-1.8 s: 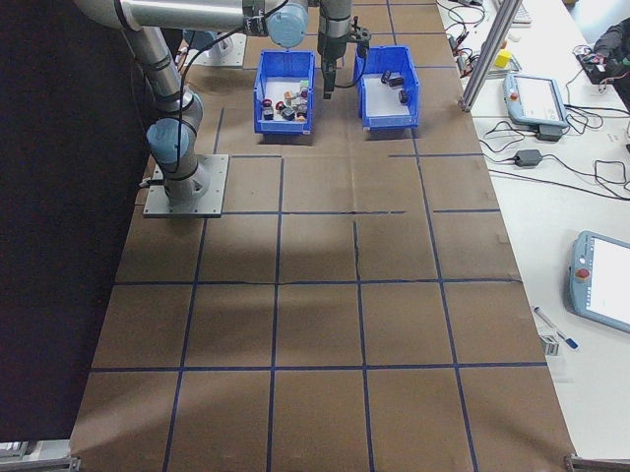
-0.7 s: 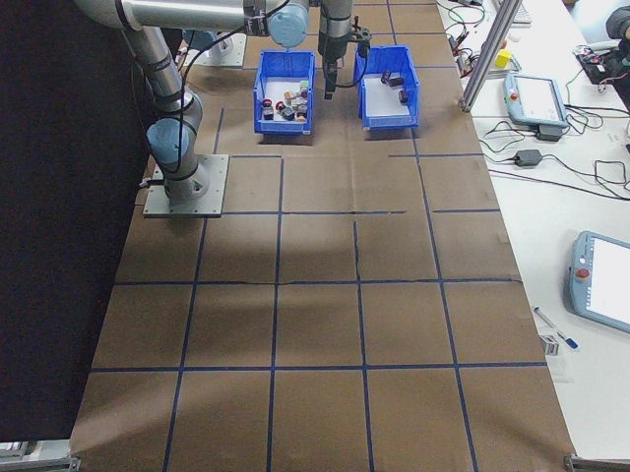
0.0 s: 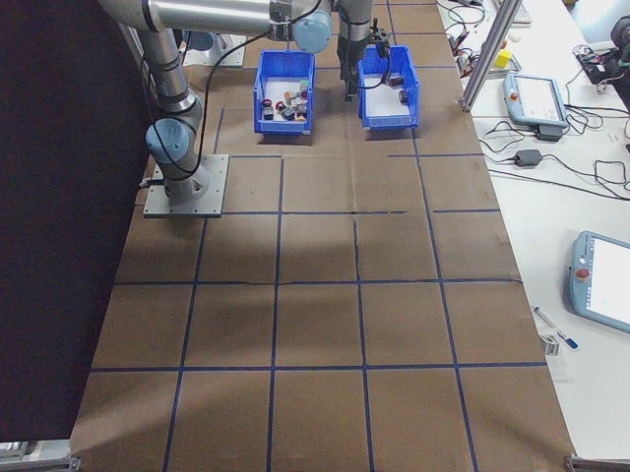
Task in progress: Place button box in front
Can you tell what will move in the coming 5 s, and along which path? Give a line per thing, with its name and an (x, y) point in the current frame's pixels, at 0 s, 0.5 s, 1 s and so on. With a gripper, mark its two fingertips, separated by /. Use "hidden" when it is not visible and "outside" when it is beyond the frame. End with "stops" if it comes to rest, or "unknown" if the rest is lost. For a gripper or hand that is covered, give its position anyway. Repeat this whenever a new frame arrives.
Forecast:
blue bin with colored buttons: (285, 92) (285, 92) (285, 92) (285, 92) (285, 92) (285, 92) (285, 92) (285, 92) (287, 92) (316, 86) (351, 79)
blue bin with dark parts: (387, 88) (387, 88) (387, 88) (387, 88) (387, 88) (387, 88) (387, 88) (390, 86) (398, 82) (403, 98) (406, 119)
left gripper: outside outside outside outside (244, 59)/(272, 59) (244, 65)/(270, 65) (244, 72)/(269, 72) (248, 76)/(267, 76) (258, 77)/(265, 77) (288, 71)/(293, 71) (324, 63)/(329, 63)
right gripper: (349, 100)/(346, 87) (373, 86)/(355, 75) (382, 76)/(358, 68) (383, 68)/(357, 64) (384, 61)/(356, 59) (378, 65)/(357, 64) (372, 70)/(357, 70) (370, 70)/(361, 70) (375, 64)/(369, 64) (377, 80)/(372, 80) (377, 101)/(372, 101)

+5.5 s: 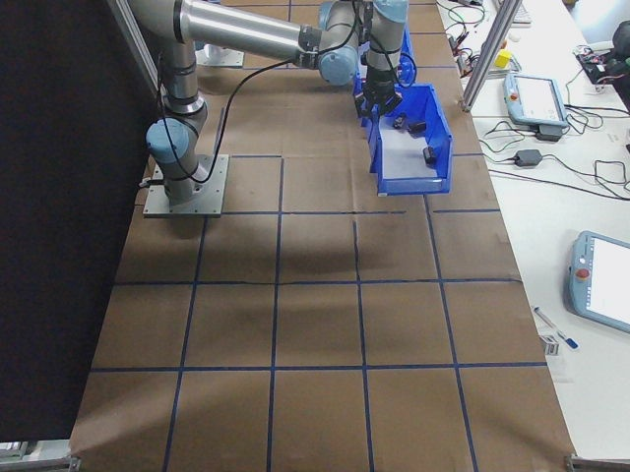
blue bin with colored buttons: (385, 72) (392, 78) (397, 85) (395, 88) (393, 91) (391, 94) stops
blue bin with dark parts: (409, 140) (398, 155) (387, 169) (386, 170) (383, 170) (373, 167) (354, 162) (335, 156) (321, 141) (310, 119) (303, 106)
left gripper: (357, 56)/(362, 56) (362, 63)/(367, 63) (367, 69)/(372, 69) (366, 72)/(371, 72) (363, 75)/(369, 75) (356, 69)/(364, 69) (341, 43)/(355, 45) (326, 18)/(347, 20) outside outside outside
right gripper: (378, 121)/(373, 121) (366, 137)/(361, 137) (354, 151)/(349, 151) (354, 152)/(349, 152) (351, 152)/(346, 152) (342, 149)/(337, 149) (325, 144)/(320, 144) (308, 138)/(303, 138) (295, 124)/(290, 124) (284, 104)/(279, 104) (278, 92)/(272, 92)

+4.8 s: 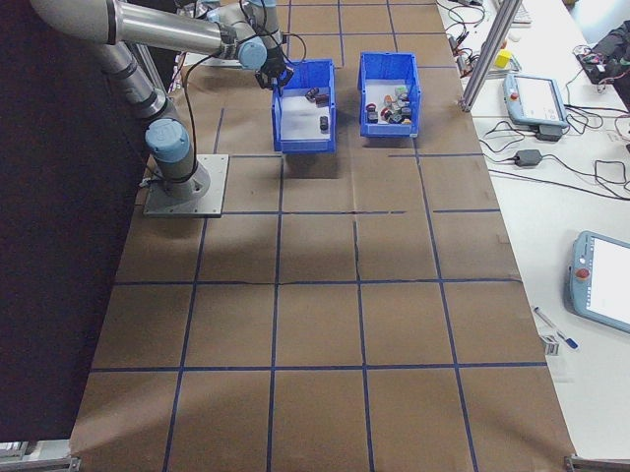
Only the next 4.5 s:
right gripper: (278, 92)/(273, 92) (279, 91)/(270, 91) (281, 89)/(268, 89) (285, 83)/(266, 83) (293, 67)/(265, 67) (315, 75)/(292, 69) (339, 85)/(321, 73) (340, 90)/(329, 77) (340, 95)/(335, 81) (341, 98)/(341, 85)

